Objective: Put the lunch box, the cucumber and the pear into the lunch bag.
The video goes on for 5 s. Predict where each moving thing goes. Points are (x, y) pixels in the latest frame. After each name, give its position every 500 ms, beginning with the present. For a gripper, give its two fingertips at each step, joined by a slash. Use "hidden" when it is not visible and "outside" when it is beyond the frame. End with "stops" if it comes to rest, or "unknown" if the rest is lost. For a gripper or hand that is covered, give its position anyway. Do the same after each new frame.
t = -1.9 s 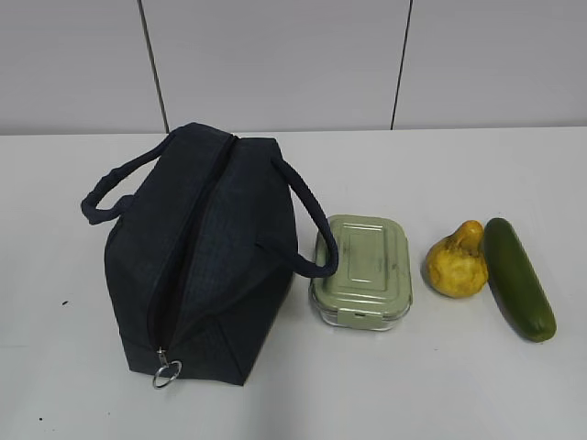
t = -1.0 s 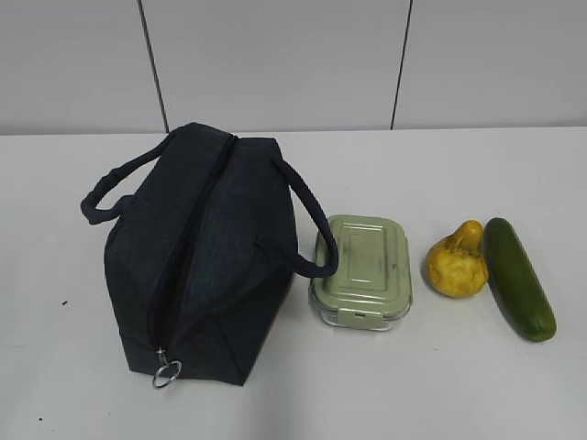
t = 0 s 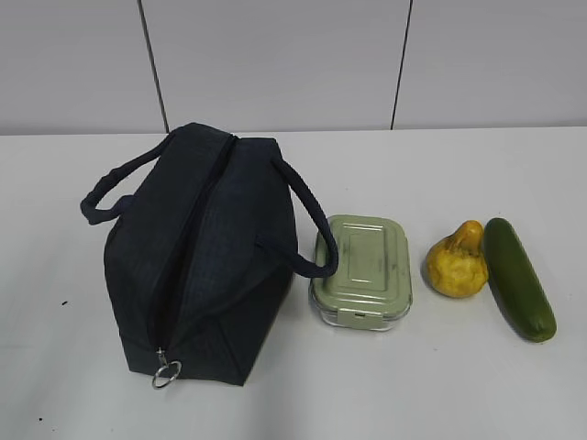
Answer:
robot's left gripper: outside outside/(7, 226) (43, 190)/(62, 196) (108, 245)/(126, 253) (123, 271)/(136, 276) (130, 268)/(130, 268) stops
robot's right gripper: outside outside outside outside outside outside (534, 193)/(571, 195) (514, 211)/(545, 216) (497, 222)/(539, 227) (497, 244)/(527, 248) (498, 244)/(525, 247)

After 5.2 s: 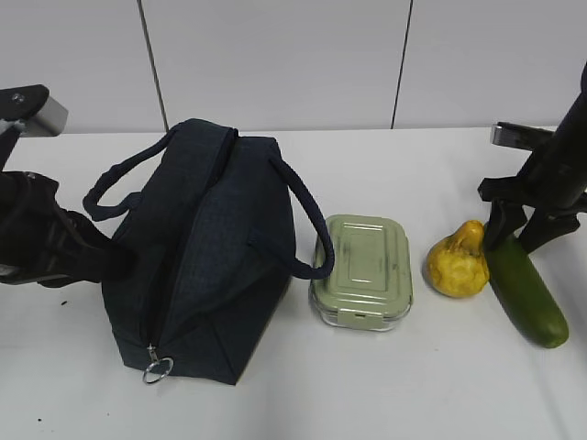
dark blue lunch bag: (203, 252) (203, 252) (203, 252) (204, 251) (207, 250) (216, 245) (212, 244) stops
green cucumber: (525, 286) (528, 289) (394, 252) (260, 216) (179, 192) (235, 204) hidden hidden hidden hidden hidden
yellow pear: (457, 262) (457, 262) (457, 262) (457, 262) (457, 262) (457, 262) (457, 262) (457, 262) (457, 262) (449, 251) (386, 161)
robot's left gripper: (130, 265)/(130, 265) (130, 265)/(130, 265) (130, 264)/(130, 264) (133, 261)/(133, 261) (138, 250)/(138, 250) (142, 239)/(142, 239) stops
robot's right gripper: (495, 246)/(526, 249) (493, 262)/(522, 266) (468, 147)/(492, 152) (145, 56)/(176, 72) (151, 141)/(180, 146) (219, 171)/(243, 170) (208, 170)/(251, 163) (324, 76)/(368, 69) (441, 219)/(484, 207) (454, 246)/(495, 239) (456, 241)/(470, 239)

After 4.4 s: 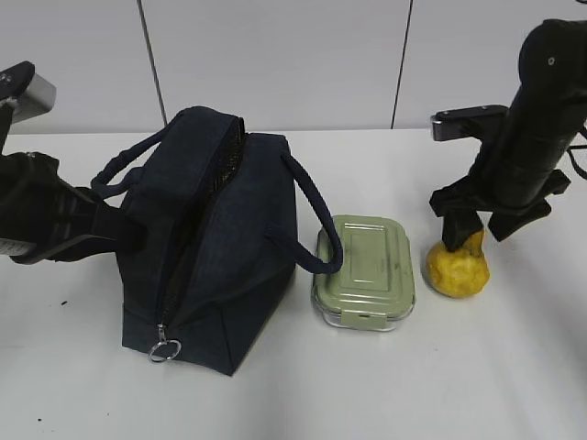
green-lidded lunch box: (365, 272) (365, 272) (365, 272) (365, 272) (365, 272) (365, 272) (364, 272) (365, 268) (387, 230) (370, 114) (226, 102)
yellow pear: (457, 262) (393, 172) (330, 82) (223, 177) (226, 207) hidden hidden hidden hidden hidden hidden
robot's right gripper: (453, 243)/(494, 235) (454, 245)/(469, 243) (341, 61)/(352, 62) (223, 151)/(234, 149) (210, 145)/(246, 138) (392, 166)/(425, 175) (392, 243)/(420, 260) (377, 264)/(398, 281) (427, 224)/(443, 234) (404, 98)/(416, 113) (249, 81)/(269, 95)

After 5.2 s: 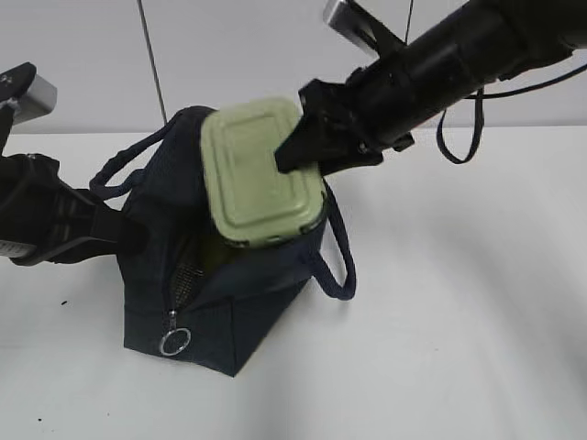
dark blue lunch bag: (218, 243) (228, 241) (217, 242) (208, 242) (206, 242) (217, 240) (253, 235) (290, 230) (302, 237) (306, 245) (309, 247)
green-lidded lunch box: (262, 172) (275, 208) (240, 232) (210, 253) (202, 264) (211, 262) (244, 257) (276, 252) (286, 257) (289, 262) (291, 263)
yellow pear: hidden hidden hidden (253, 243) (243, 247) (243, 247) hidden hidden (342, 255) (345, 256) hidden
robot's left gripper: (142, 240)/(142, 240) (143, 239)/(143, 239) (144, 243)/(144, 243) (145, 245)/(145, 245) (144, 244)/(144, 244) (143, 243)/(143, 243) (167, 206)/(167, 206) (212, 192)/(212, 192) (237, 227)/(239, 227) (209, 204)/(232, 207) (150, 166)/(174, 171)
robot's right gripper: (281, 153)/(302, 159) (296, 199)/(319, 207) (227, 203)/(249, 212) (204, 147)/(238, 153) (272, 139)/(307, 134) (265, 177)/(282, 175) (279, 152)/(281, 152) (369, 165)/(370, 165) (373, 174)/(377, 174) (372, 162)/(412, 152) (407, 152)/(451, 139)

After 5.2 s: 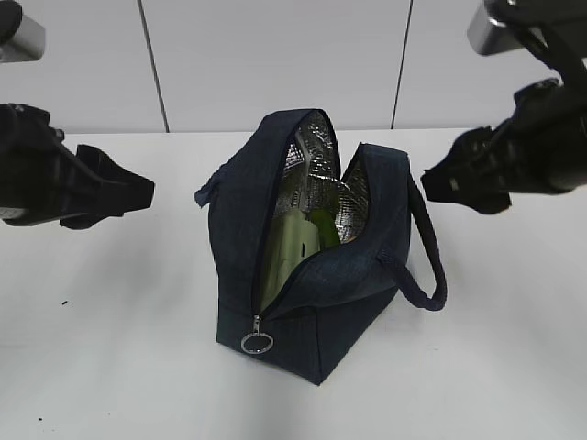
robot's left gripper: (123, 189)/(149, 195) (111, 217)/(134, 225) (106, 219)/(129, 227) (104, 212)/(127, 219) stops
robot's right gripper: (430, 190)/(474, 171) (476, 282)/(519, 249) (429, 357)/(460, 309) (317, 407)/(344, 355) (259, 372)/(292, 338) (248, 389)/(280, 358) (250, 379)/(282, 354) (233, 370)/(264, 345) (240, 376)/(268, 354) (238, 365)/(262, 347) (246, 349)/(259, 341)

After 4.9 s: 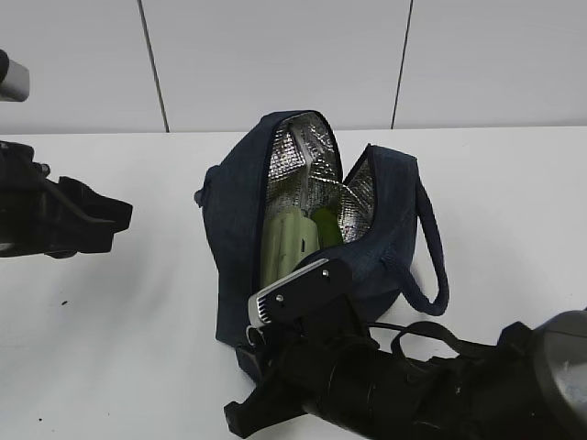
robot's left gripper: (104, 210)/(128, 216) (105, 210)/(128, 217) (105, 210)/(128, 217) (105, 211)/(128, 217) (106, 219)/(129, 227) (139, 247)/(166, 271) (191, 276)/(212, 307) (227, 281)/(233, 289) (233, 292)/(233, 292) (234, 294)/(234, 294) (237, 299)/(237, 299)
robot's right gripper: (245, 354)/(261, 343) (254, 341)/(260, 337) (258, 354)/(259, 354) (258, 333)/(259, 333) (230, 290)/(231, 290) (241, 258)/(242, 258) (241, 257)/(242, 256) (241, 257)/(242, 256) (240, 244)/(240, 243) (238, 190)/(239, 190) (289, 133)/(290, 132)

